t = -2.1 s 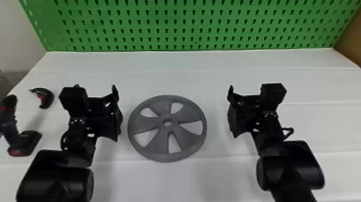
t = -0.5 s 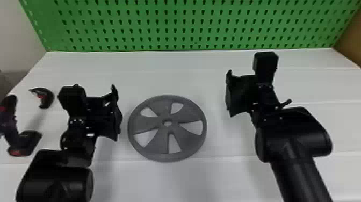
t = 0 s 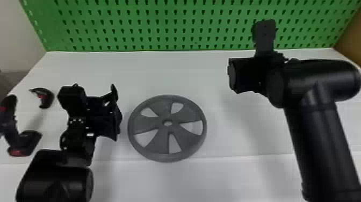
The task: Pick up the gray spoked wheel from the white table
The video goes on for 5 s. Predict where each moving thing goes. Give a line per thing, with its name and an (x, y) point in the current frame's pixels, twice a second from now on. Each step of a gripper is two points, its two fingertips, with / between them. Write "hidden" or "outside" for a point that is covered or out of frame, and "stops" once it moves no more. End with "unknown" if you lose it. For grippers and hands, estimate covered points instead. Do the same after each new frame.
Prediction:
robot's left gripper: (81, 85)/(114, 86) (85, 83)/(118, 84) (89, 79)/(121, 82) (91, 78)/(123, 82) stops
robot's right gripper: (233, 69)/(263, 66) (238, 84)/(267, 82) (229, 102)/(255, 102) (230, 115)/(255, 114) (230, 117)/(256, 116) (230, 118)/(256, 117) (218, 120)/(243, 118) (203, 124)/(228, 119) (196, 128)/(220, 121) stops

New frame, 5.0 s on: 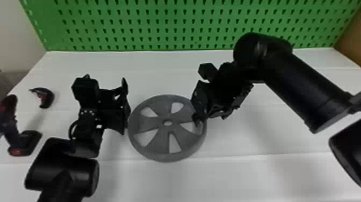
robot's right gripper: (196, 126)/(220, 119) (194, 119)/(220, 114) (190, 114)/(217, 114) (196, 114)/(223, 116) (192, 115)/(219, 119) (192, 112)/(219, 116) (191, 114)/(217, 119) (189, 119)/(216, 122) (190, 123)/(217, 125) (191, 127)/(217, 130) (191, 126)/(217, 129)

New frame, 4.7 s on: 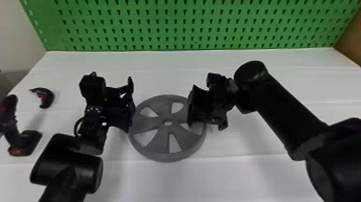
gray spoked wheel: (168, 128) (168, 128) (168, 128) (168, 128) (168, 127) (169, 120) (174, 94) (180, 69) (188, 57) (198, 53) (201, 58)
robot's right gripper: (191, 126)/(217, 129) (193, 128)/(215, 130) (197, 129)/(210, 130) (203, 129)/(206, 129) (203, 129)/(206, 129) (203, 123)/(206, 123) (209, 95)/(212, 95) (215, 70)/(218, 71) (222, 60)/(225, 61) (234, 58)/(237, 59) (245, 61)/(248, 62)

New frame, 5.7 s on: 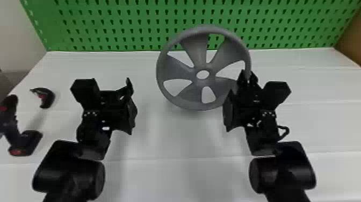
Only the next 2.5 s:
robot's left gripper: (98, 79)/(130, 80) (94, 85)/(126, 86) stops

